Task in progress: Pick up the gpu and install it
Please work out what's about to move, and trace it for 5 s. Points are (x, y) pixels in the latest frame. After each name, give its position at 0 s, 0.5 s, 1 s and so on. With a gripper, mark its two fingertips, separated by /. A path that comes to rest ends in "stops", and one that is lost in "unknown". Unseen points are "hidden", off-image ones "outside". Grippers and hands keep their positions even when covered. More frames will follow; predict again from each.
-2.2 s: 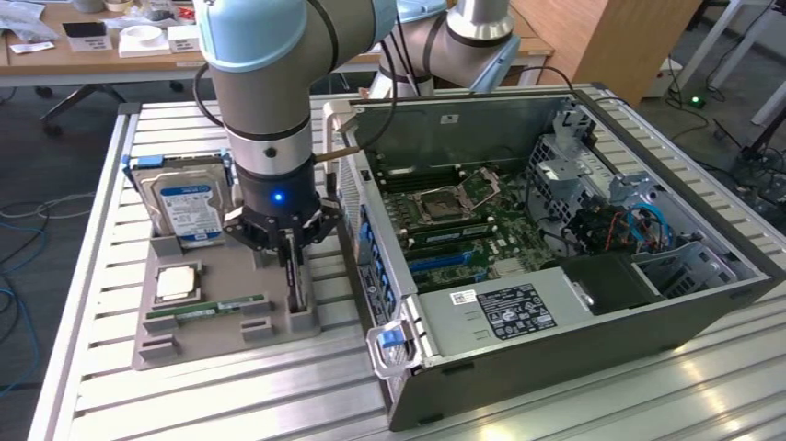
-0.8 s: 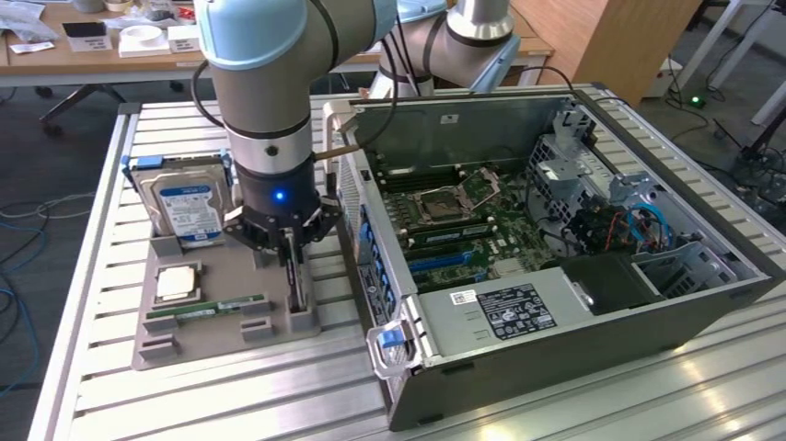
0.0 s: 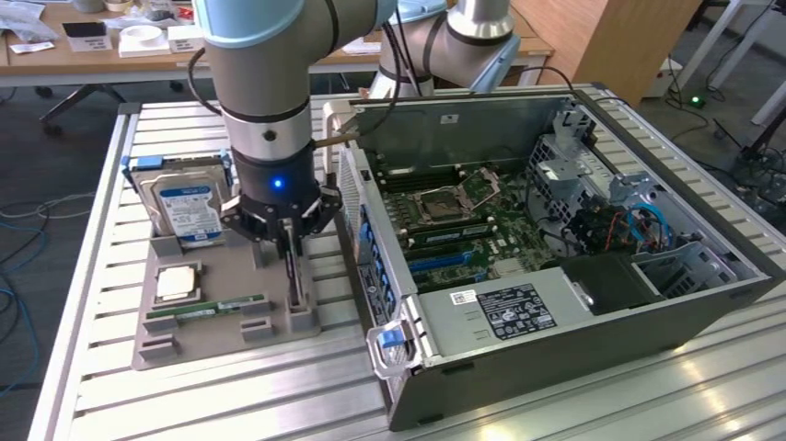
black graphics card: (292, 263) (291, 256) (289, 249) (289, 243) (287, 233) (286, 223) (285, 214) (284, 209) (284, 206) (283, 200) (283, 194)
gripper: (296, 252)/(282, 254) (295, 246)/(282, 248) (295, 240)/(281, 241) (294, 233)/(280, 235) (293, 227)/(279, 228) (293, 220)/(278, 222) (291, 204)/(276, 205) (291, 200)/(275, 201) (291, 198)/(275, 199) stops

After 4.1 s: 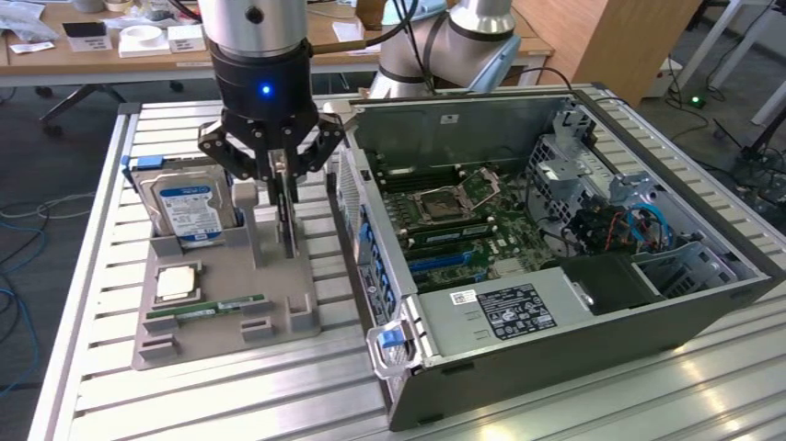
black graphics card: (284, 206) (283, 199) (283, 192) (282, 186) (281, 179) (281, 176) (281, 176) (281, 175) (281, 169) (280, 163) (280, 159)
gripper: (291, 198)/(275, 199) (291, 198)/(275, 199) (290, 192)/(274, 193) (289, 182)/(273, 183) (288, 174)/(272, 175) (288, 170)/(271, 172) (288, 170)/(271, 172) (288, 170)/(271, 172) (288, 167)/(271, 169) (287, 160)/(270, 161) (286, 155)/(269, 157)

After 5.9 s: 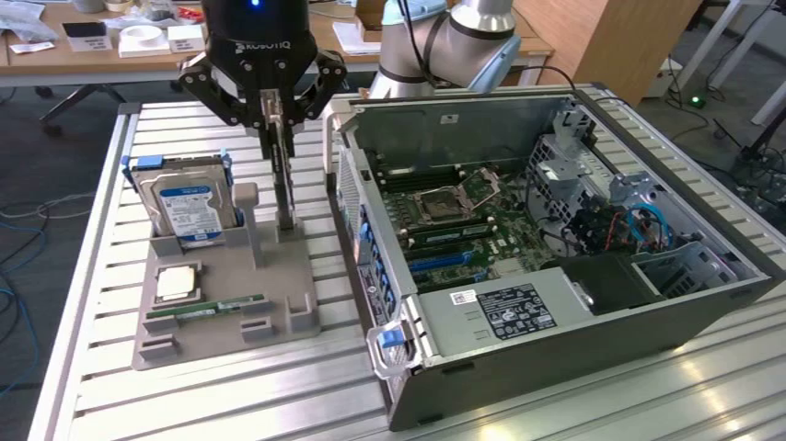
black graphics card: (280, 156) (280, 155) (280, 154) (281, 153) (282, 152) (282, 151) (288, 150) (298, 150) (311, 149) (323, 148) (334, 147)
gripper: (286, 152)/(269, 154) (286, 152)/(269, 153) (286, 151)/(269, 153) (286, 150)/(269, 152) (286, 149)/(269, 150) (288, 149)/(270, 150) (295, 148)/(278, 149) (305, 147)/(288, 148) (315, 146)/(298, 147) (326, 145)/(309, 146) (338, 144)/(322, 145)

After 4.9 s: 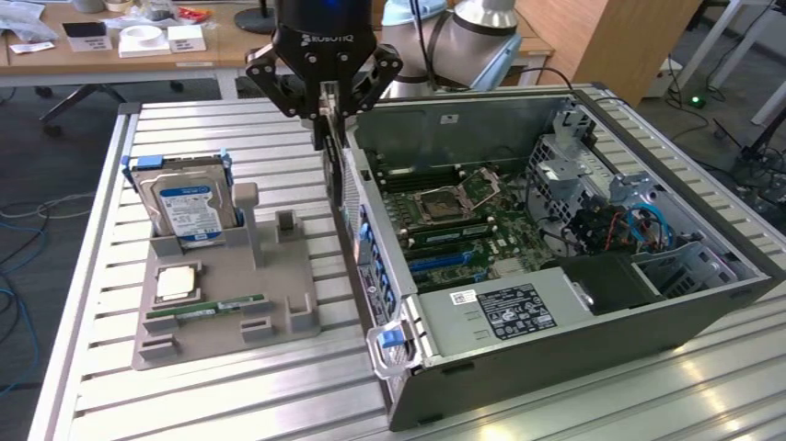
black graphics card: (332, 147) (343, 145) (355, 144) (367, 143) (379, 142) (391, 141) (402, 141) (412, 140) (422, 139) (433, 138) (440, 138)
gripper: (336, 144)/(319, 145) (347, 143)/(331, 144) (358, 141)/(342, 143) (370, 140)/(354, 141) (381, 139)/(366, 140) (390, 138)/(375, 139) (398, 137)/(383, 139) (407, 137)/(392, 138) (417, 136)/(403, 137) (427, 135)/(412, 136) (435, 134)/(421, 135)

